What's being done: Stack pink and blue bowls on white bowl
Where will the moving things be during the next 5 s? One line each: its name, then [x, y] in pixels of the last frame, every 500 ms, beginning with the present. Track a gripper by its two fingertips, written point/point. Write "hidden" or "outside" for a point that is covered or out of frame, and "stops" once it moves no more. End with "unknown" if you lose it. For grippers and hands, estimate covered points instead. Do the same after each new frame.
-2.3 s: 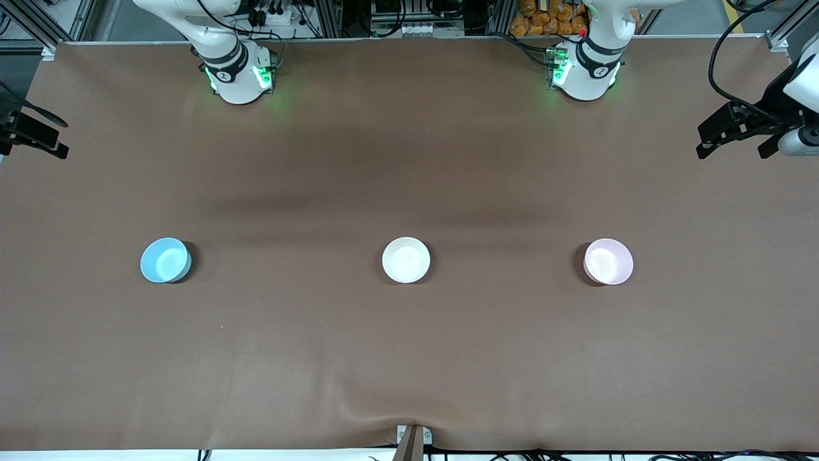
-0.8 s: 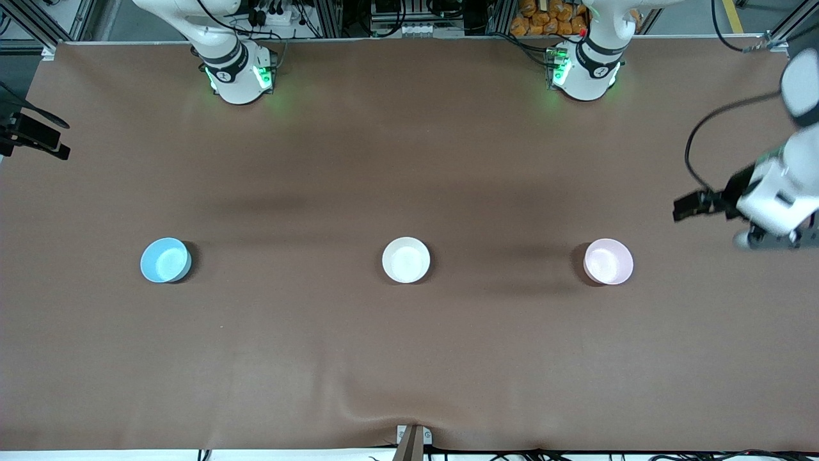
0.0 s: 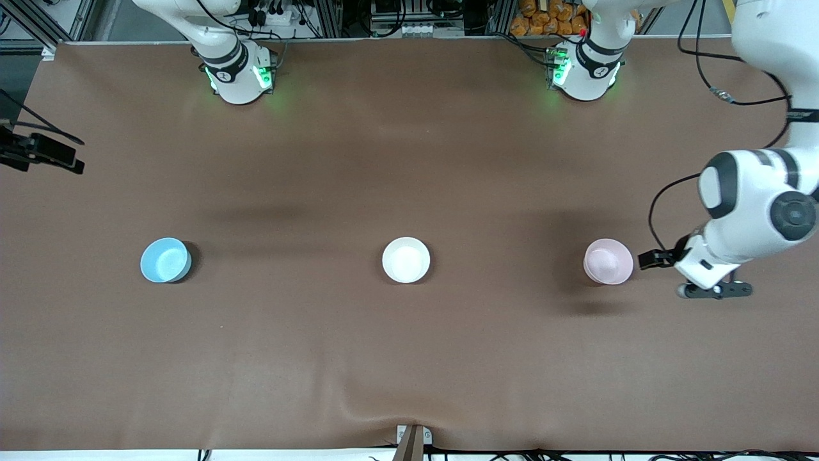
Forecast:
pink bowl: [608, 261] [608, 261] [608, 261] [595, 272] [527, 265] [444, 248] [416, 251] [405, 258] stops
robot's left gripper: [643, 267]/[681, 265] [622, 268]/[654, 267] [621, 271]/[637, 271] [620, 276]/[621, 276] [559, 269]/[560, 269] [458, 243]/[459, 242] [436, 252]/[437, 252] [424, 257]/[426, 257] stops
robot's right gripper: [31, 167]/[81, 169] [70, 201]/[117, 201] [89, 225]/[131, 227] [103, 252]/[141, 253] [104, 274]/[139, 271] [120, 275]/[153, 271] [122, 272]/[155, 267] [129, 266]/[160, 261] [137, 263]/[159, 260] [142, 263]/[157, 260] [150, 262]/[151, 262]

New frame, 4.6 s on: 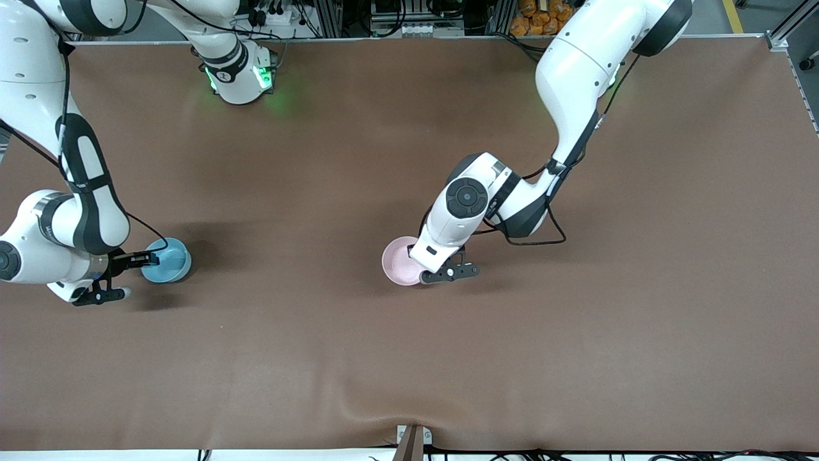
blue bowl: [166, 260] [169, 259] [171, 264] [169, 270] [174, 269] [204, 266] [248, 263] [302, 251] [364, 239] [386, 241] [403, 244]
robot's left gripper: [427, 259]/[428, 259] [423, 260]/[425, 260] [411, 265]/[433, 262] [435, 261]/[473, 253] [521, 259]/[566, 251] [617, 232]/[670, 226] [642, 193]/[693, 188] [650, 189]/[700, 183] [658, 191]/[709, 185] stops
robot's right gripper: [144, 263]/[156, 260] [150, 262]/[151, 262] [153, 266]/[153, 266] [149, 275]/[150, 274] [153, 274]/[154, 273] [184, 268]/[185, 268] [227, 263]/[228, 263] [281, 246]/[282, 246] [345, 229]/[346, 230] [379, 230]/[379, 230] [386, 233]/[386, 233]

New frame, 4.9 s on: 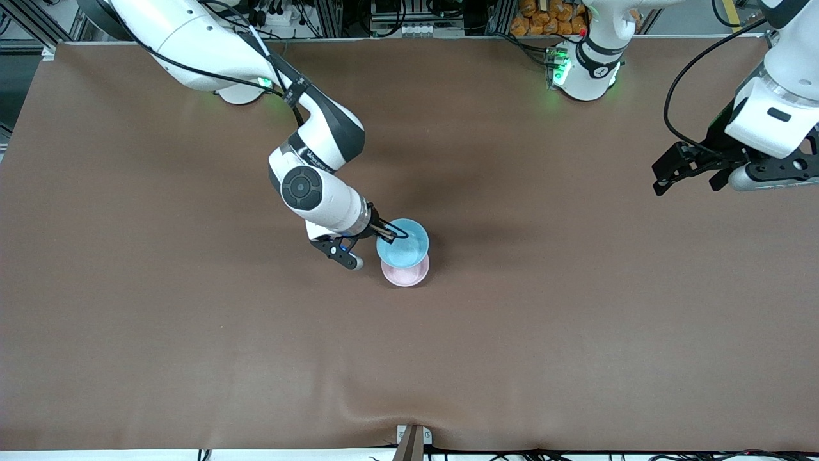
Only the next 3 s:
blue bowl: [403, 243] [407, 248] [407, 251] [405, 256] stops
robot's left gripper: [658, 192]/[709, 187] [674, 188]/[729, 188] [675, 188]/[730, 188] [677, 190]/[732, 189] [679, 188]/[733, 187] [688, 188]/[742, 186] [705, 188]/[760, 184]
robot's right gripper: [385, 233]/[386, 233] [389, 237]/[390, 237] [389, 241]/[390, 241] [387, 245]/[388, 245] [383, 243]/[392, 248] [352, 253]/[381, 268] [236, 260]/[273, 269]

